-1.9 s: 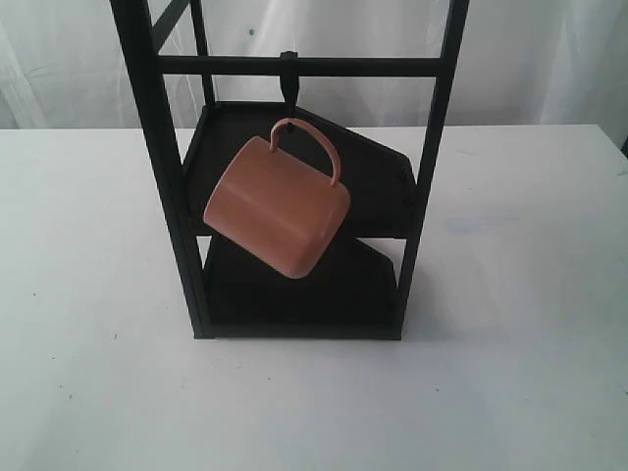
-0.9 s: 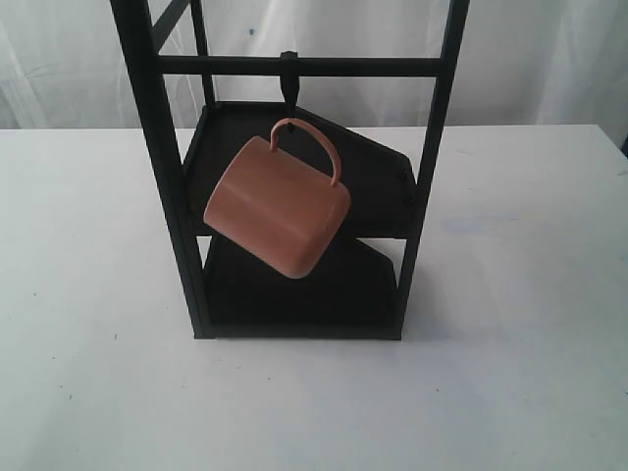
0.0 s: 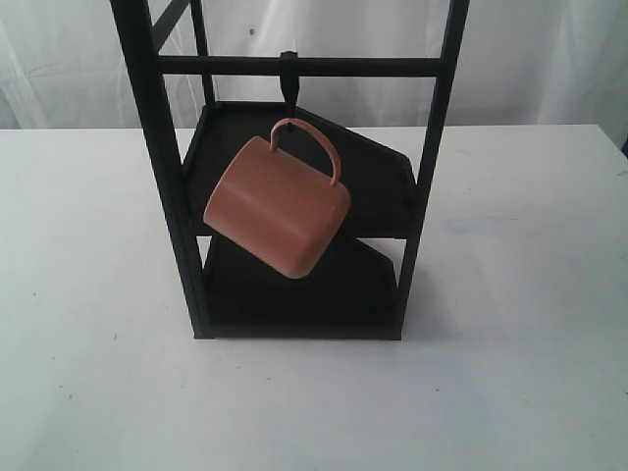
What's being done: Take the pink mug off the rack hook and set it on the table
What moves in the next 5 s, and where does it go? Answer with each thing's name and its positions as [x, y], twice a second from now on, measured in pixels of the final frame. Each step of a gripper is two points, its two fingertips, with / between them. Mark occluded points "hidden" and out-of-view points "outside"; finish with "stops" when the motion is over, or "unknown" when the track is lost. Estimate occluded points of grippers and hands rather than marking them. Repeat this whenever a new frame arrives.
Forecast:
robot's left gripper: outside outside outside outside outside outside outside outside [27, 258]/[59, 322] [114, 192]/[143, 243] [167, 164]/[193, 198]

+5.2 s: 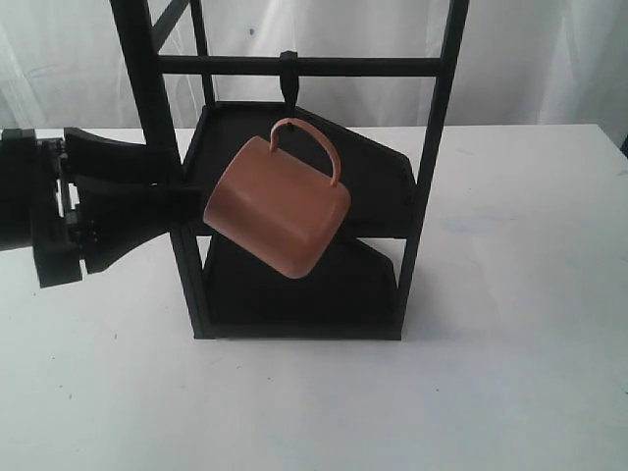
pink mug: [279, 203] [279, 203] [287, 205] [294, 206] [299, 205] [302, 203] [300, 194] [296, 177] [282, 226] [244, 324] [215, 403]
robot's left gripper: [182, 169]/[206, 200] [219, 194]/[241, 233] [236, 197]/[249, 241] [268, 231]/[285, 284] [277, 210]/[297, 260] [322, 236]/[347, 286] [328, 248]/[336, 263] [327, 211]/[336, 228] [302, 297]/[305, 319] [230, 413]/[226, 441] [185, 443]/outside

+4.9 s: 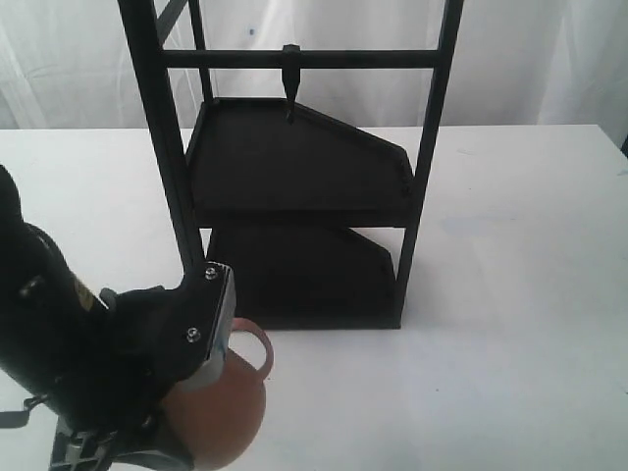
pink mug: [213, 401] [222, 408] [243, 402] [260, 397] [261, 393] [252, 390] [243, 387] [270, 382] [292, 379] stops
robot's left gripper: [185, 446]/outside [202, 458]/outside [235, 432]/[237, 457] [266, 433]/[270, 458] [252, 431]/[255, 455] [249, 436]/[253, 460] [232, 423]/[232, 448] [280, 427]/[281, 451] [285, 417]/[286, 440] [284, 405]/[287, 454] [281, 406]/[286, 455]

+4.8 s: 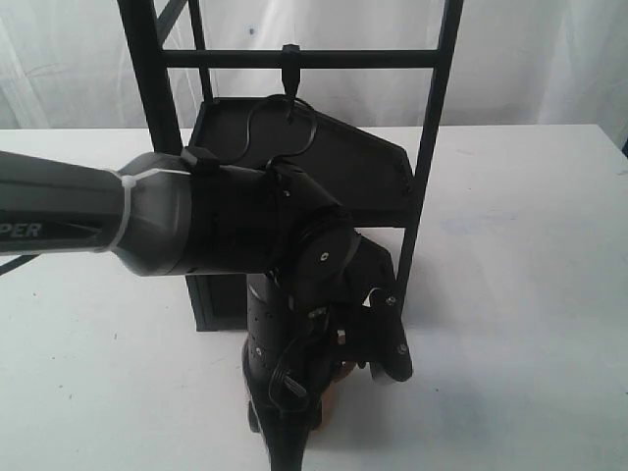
robot's left gripper: [282, 407]/[286, 456] [285, 389]/[292, 438] [288, 372]/[296, 423] [352, 394]/[354, 399] [385, 357]/[388, 362] [279, 187]/[283, 192] [98, 219]/[102, 223] [48, 334]/[51, 338] [48, 334]/[51, 338] [48, 334]/[51, 338] [12, 308]/[16, 311]

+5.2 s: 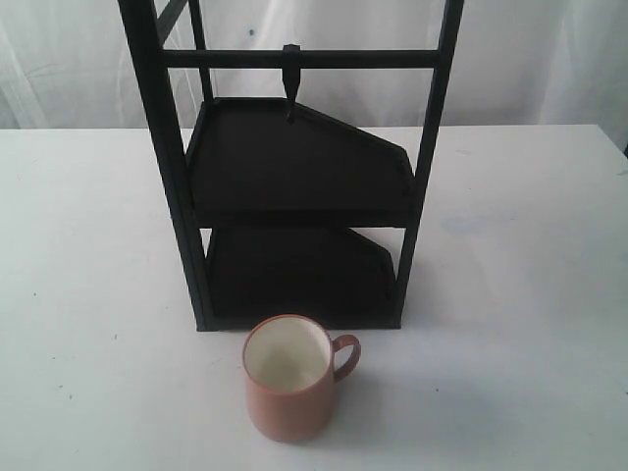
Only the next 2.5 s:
robot's left gripper: outside outside outside/[3, 313] outside outside outside

